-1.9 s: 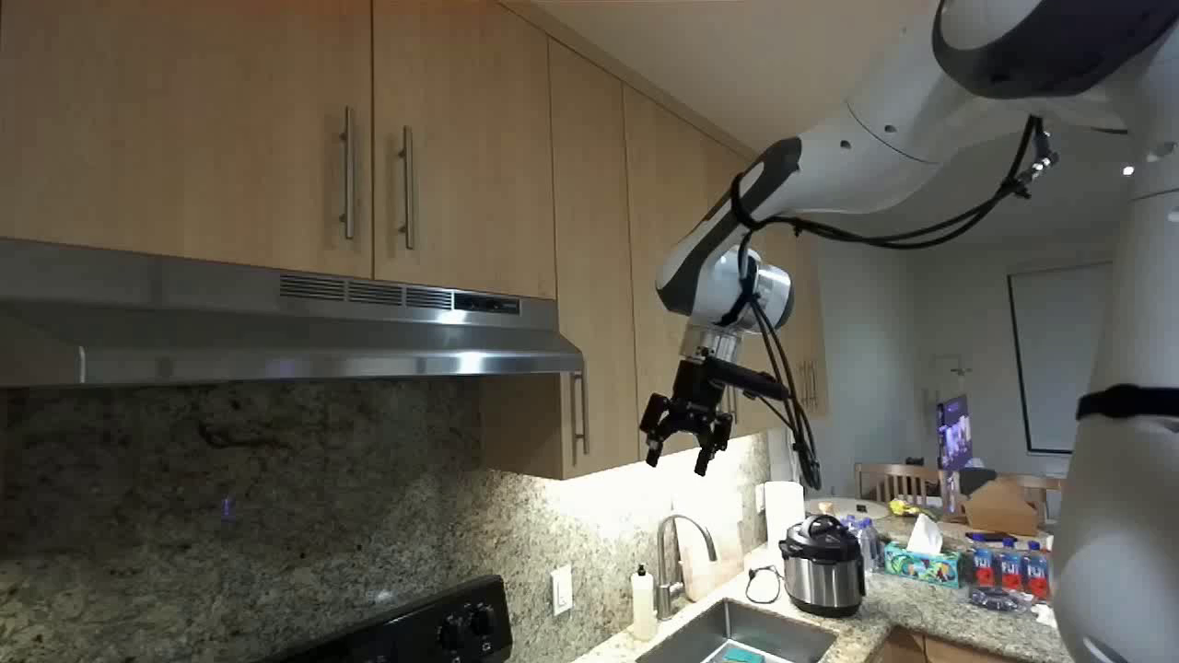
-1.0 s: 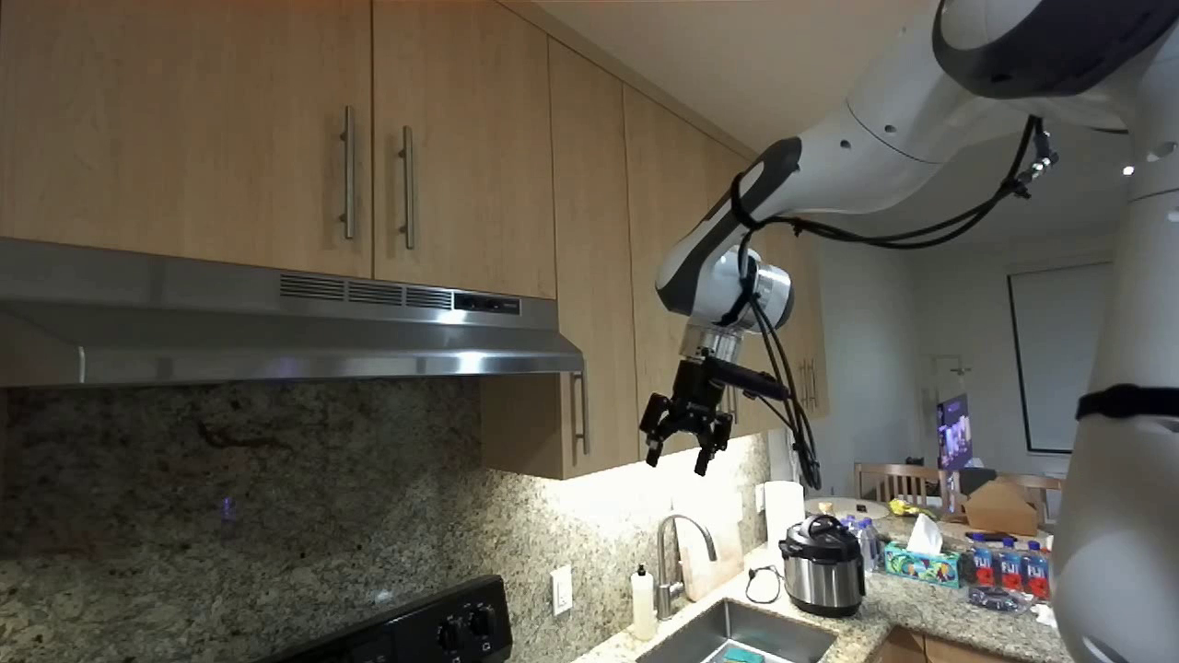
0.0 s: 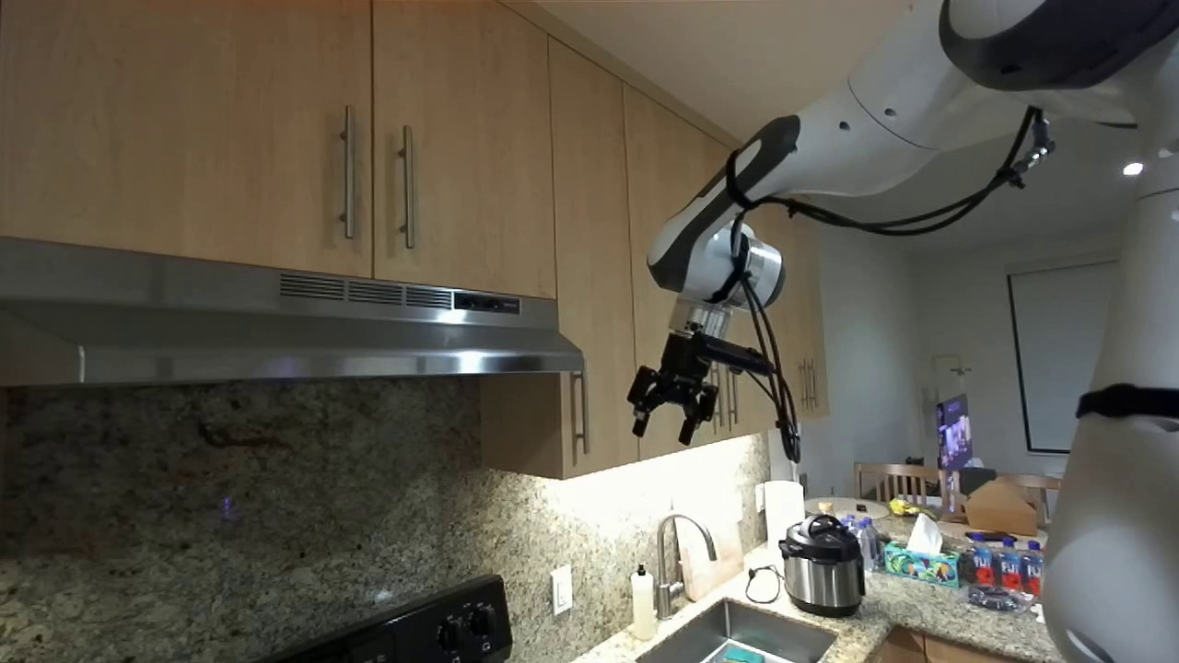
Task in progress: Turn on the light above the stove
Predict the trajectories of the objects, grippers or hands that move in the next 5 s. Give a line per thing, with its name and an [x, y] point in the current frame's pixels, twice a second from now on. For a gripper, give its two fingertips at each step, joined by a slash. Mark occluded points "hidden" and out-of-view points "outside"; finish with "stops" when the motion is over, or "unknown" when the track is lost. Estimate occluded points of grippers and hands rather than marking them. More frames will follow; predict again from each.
gripper: [683, 445]/[640, 437] [676, 380]/[636, 374] [635, 324]/[595, 317] [578, 291]/[537, 281] [560, 289]/[518, 279] [554, 308]/[513, 299] [534, 308]/[494, 302] [507, 304]/[467, 301] [491, 300]/[451, 297] [492, 305]/[452, 302] [500, 309]/[461, 307]

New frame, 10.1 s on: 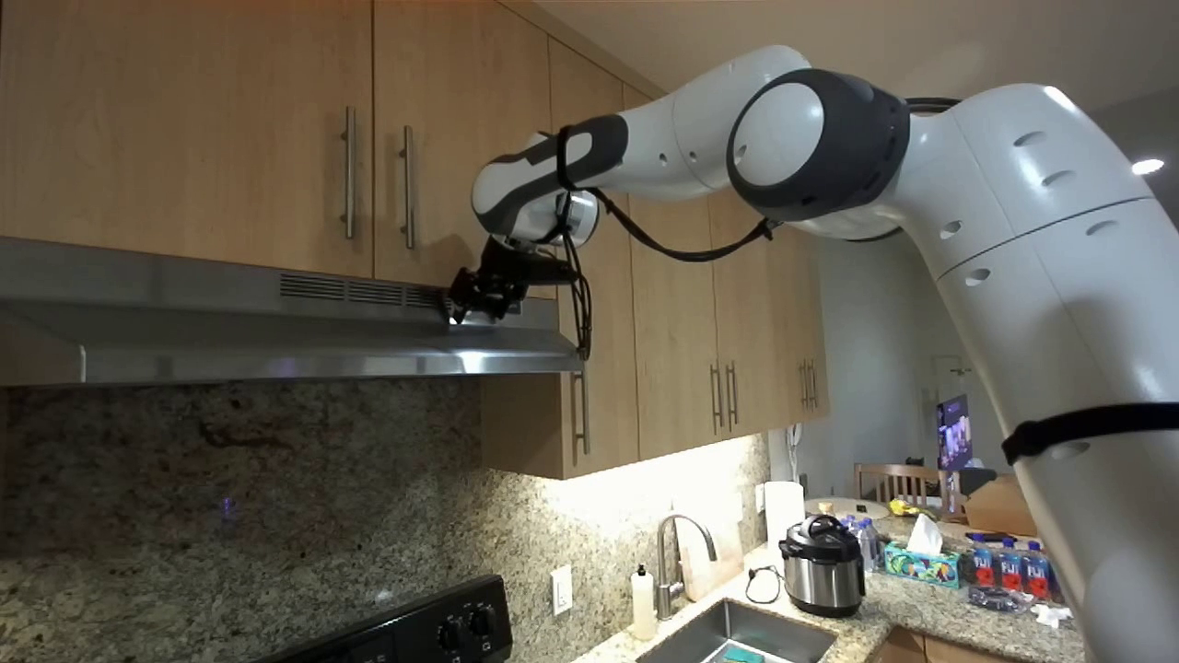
gripper: [498, 317]/[460, 320] [498, 315]/[460, 318] [500, 310]/[462, 313] [499, 309]/[461, 312] [496, 306]/[457, 308] [494, 306]/[455, 308] [477, 300]/[438, 302] [479, 295]/[437, 295] [516, 284]/[468, 285] [529, 339]/[470, 335] [590, 455]/[529, 463]

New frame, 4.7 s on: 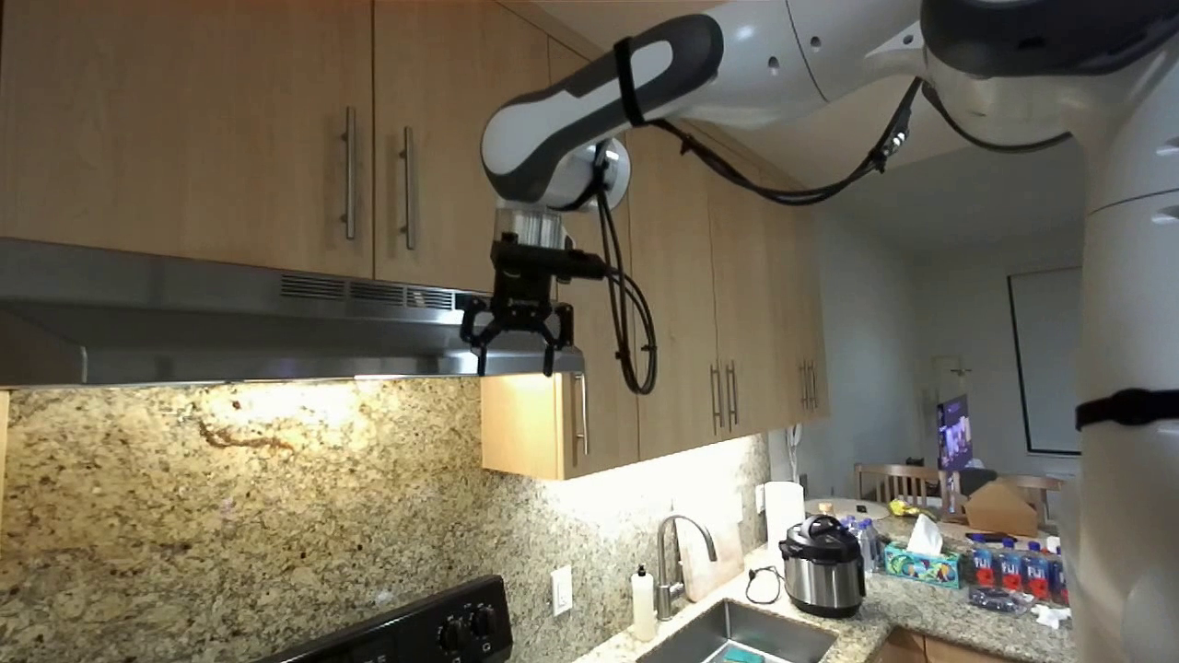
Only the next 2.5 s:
gripper: [545, 374]/[485, 373] [588, 489]/[527, 500] [555, 535]/[495, 542] [566, 530]/[508, 535] stops

